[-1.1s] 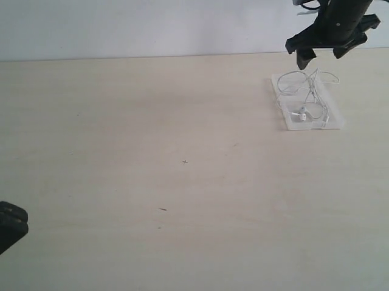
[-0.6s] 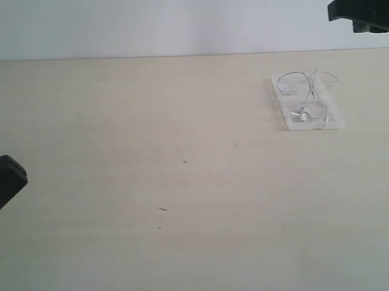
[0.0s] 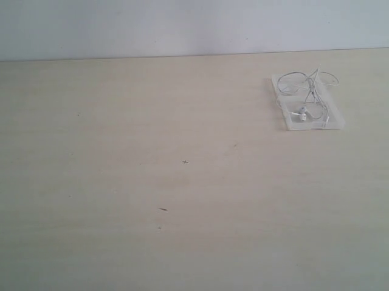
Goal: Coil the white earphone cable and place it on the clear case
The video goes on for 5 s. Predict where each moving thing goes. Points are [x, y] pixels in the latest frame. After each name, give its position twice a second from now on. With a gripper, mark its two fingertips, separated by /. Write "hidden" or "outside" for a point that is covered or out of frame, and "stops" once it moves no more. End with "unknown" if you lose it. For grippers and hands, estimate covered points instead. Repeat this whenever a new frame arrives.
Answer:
robot's left gripper: outside outside outside outside [1, 215]/[2, 216] [3, 217]/[3, 218] [3, 217]/[3, 218] [3, 217]/[3, 218] outside outside outside

